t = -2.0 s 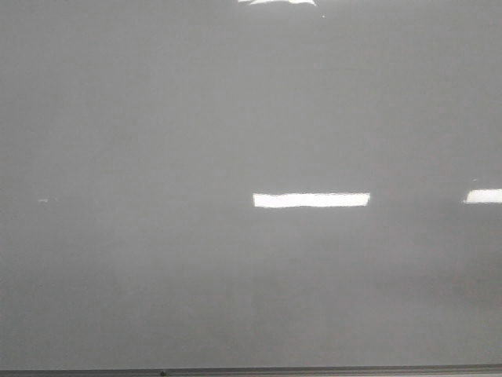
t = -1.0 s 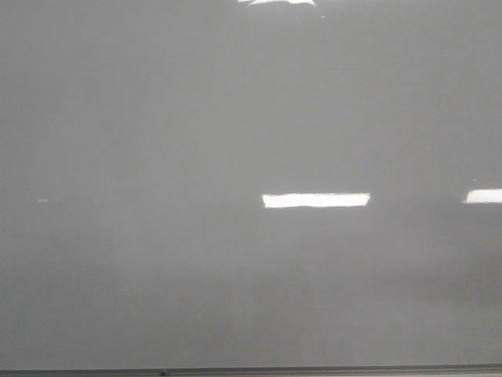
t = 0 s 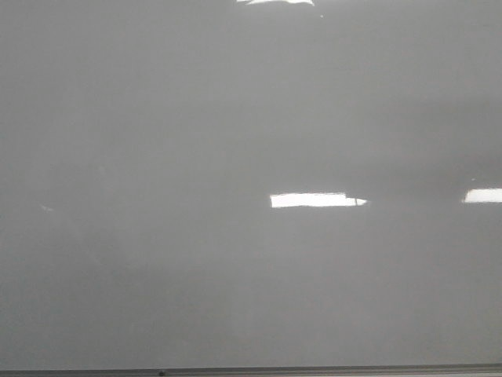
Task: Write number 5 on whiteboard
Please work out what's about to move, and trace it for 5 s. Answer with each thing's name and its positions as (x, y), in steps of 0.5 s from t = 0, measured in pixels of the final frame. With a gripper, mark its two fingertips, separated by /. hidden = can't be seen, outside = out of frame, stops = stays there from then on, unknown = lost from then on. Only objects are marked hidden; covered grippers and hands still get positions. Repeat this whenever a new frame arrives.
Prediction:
whiteboard marker wrapped with tape: hidden hidden hidden hidden hidden hidden hidden (169, 167) (170, 166) (174, 166) (195, 169)
left gripper: outside outside outside outside outside outside outside (140, 212)/(141, 179) (141, 211)/(143, 178) (143, 210)/(145, 177) (149, 210)/(151, 175)
right gripper: outside outside outside outside outside outside outside (386, 112)/(388, 43) (259, 167)/(246, 120) (201, 220)/(176, 182) (232, 204)/(208, 164)

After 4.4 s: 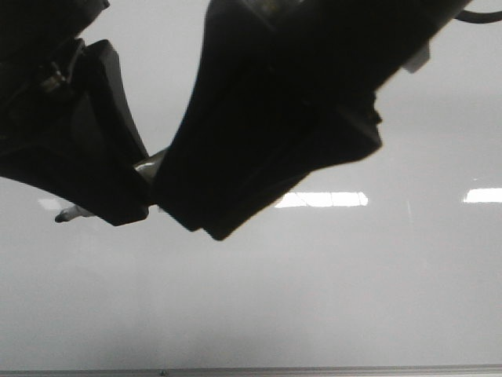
whiteboard marker wrapped with tape: (170, 166) (192, 168) (213, 171) (375, 138) (471, 103) (394, 41) (358, 43) (361, 94) (414, 128) (339, 200) (361, 64)
left gripper: (142, 210)/(144, 177) (148, 210)/(150, 175) (154, 210)/(157, 173) (147, 224)/(155, 169) (149, 204)/(155, 192) stops
right gripper: (196, 223)/(171, 185) (227, 207)/(203, 167) (257, 190)/(235, 149) outside outside (386, 27)/(376, 10) (379, 55)/(370, 37) (384, 106)/(375, 88) (440, 144)/(431, 126) (360, 217)/(350, 198) (379, 83)/(372, 63)

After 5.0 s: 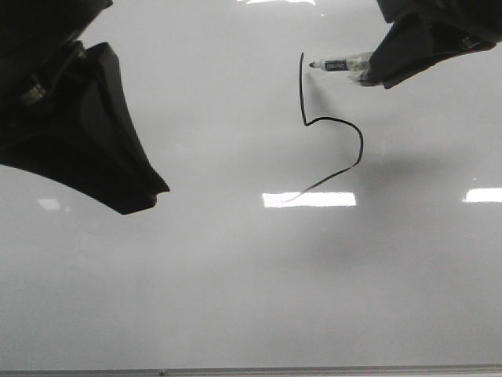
whiteboard marker wrapped with tape: (362, 64) (336, 85) (310, 106) (284, 127) (219, 90) (209, 81) (206, 82) (131, 46) (1, 30) hidden hidden
left gripper: (151, 202)/(156, 190) (159, 178)/(166, 145) (168, 154)/(176, 99) (177, 131)/(186, 54) (177, 111)/(182, 66) (174, 108)/(176, 75) (172, 110)/(173, 75) (114, 63)/(114, 37) (6, 14)/(0, 2) outside outside
right gripper: (379, 82)/(372, 63) (365, 104)/(354, 76) (351, 126)/(336, 89) (337, 147)/(318, 102) (278, 119)/(259, 68) (268, 110)/(249, 61) (264, 102)/(246, 51) (373, 33)/(357, 0) outside outside outside

